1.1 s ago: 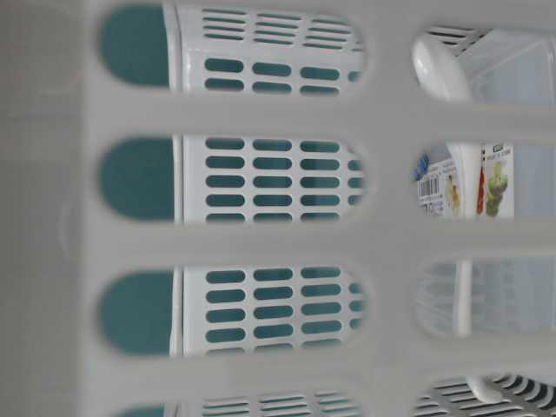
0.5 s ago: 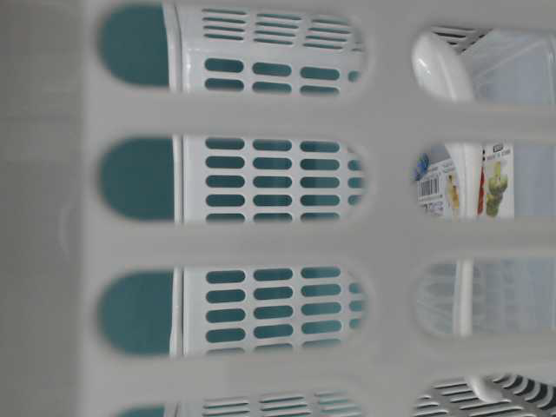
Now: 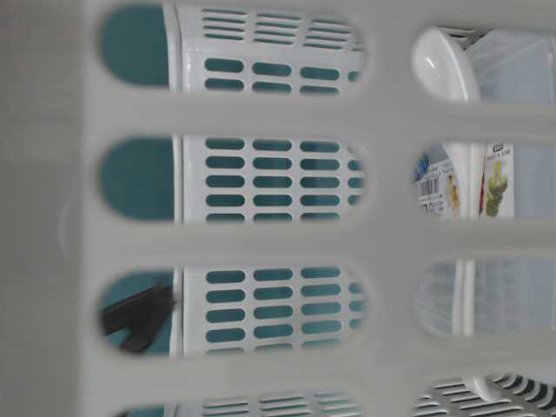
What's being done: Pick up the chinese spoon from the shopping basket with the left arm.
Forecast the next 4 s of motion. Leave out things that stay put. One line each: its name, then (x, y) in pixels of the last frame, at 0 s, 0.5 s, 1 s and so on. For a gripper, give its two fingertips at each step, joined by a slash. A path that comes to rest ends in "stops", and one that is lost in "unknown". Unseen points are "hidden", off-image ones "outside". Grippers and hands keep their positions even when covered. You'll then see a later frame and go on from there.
white chinese spoon: (457, 172) (457, 172) (457, 173) (387, 175) (198, 178) hidden hidden hidden hidden
black gripper: (176, 301)/(172, 289) (362, 244)/(349, 218) (456, 218)/(437, 206) (438, 199)/(419, 195) (234, 194)/(227, 187) outside outside outside outside

